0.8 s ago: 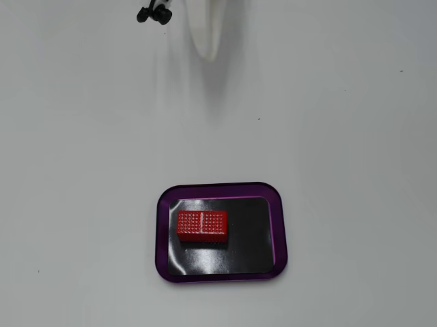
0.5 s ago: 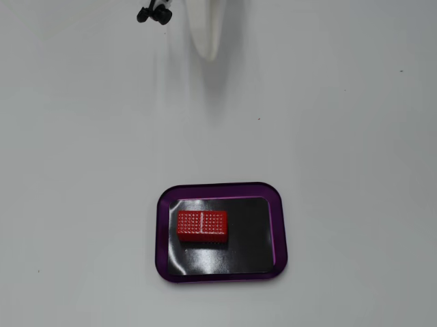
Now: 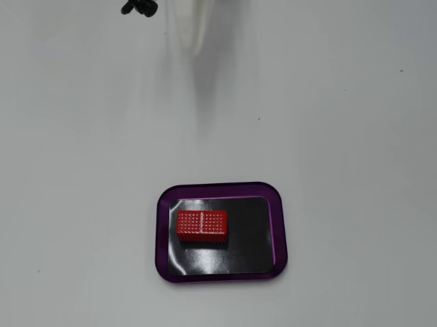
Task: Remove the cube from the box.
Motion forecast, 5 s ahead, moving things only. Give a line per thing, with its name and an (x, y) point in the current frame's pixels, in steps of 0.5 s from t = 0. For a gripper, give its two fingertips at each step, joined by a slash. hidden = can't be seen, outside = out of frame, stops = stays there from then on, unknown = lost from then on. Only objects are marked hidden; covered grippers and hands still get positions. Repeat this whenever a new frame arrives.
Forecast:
red rectangular block: (202, 226) (202, 226) (202, 226) (202, 226) (202, 226) (202, 226) (203, 227) (203, 225) (199, 200) (209, 133) (219, 103)
white robot gripper: (187, 48)/(195, 54) (176, 136)/(188, 114) (169, 217)/(184, 172) (187, 251)/(197, 202) (192, 251)/(200, 205) (197, 251)/(203, 209) (204, 254)/(207, 212) (211, 251)/(210, 214) (206, 222)/(207, 196) (218, 154)/(219, 133) (228, 122)/(228, 103)

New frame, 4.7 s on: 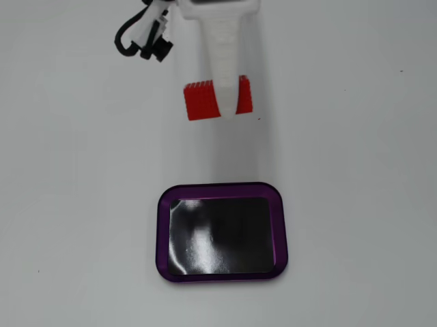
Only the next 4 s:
red rectangular block: (218, 98) (220, 107) (221, 116) (223, 127) (223, 135) stops
white robot gripper: (228, 118)/(228, 99) (228, 124)/(228, 106) (228, 130)/(228, 112) (226, 109)/(227, 93) (222, 51)/(225, 44) (221, 29)/(224, 32) (222, 51)/(226, 54) (222, 55)/(226, 58) (222, 55)/(226, 58)

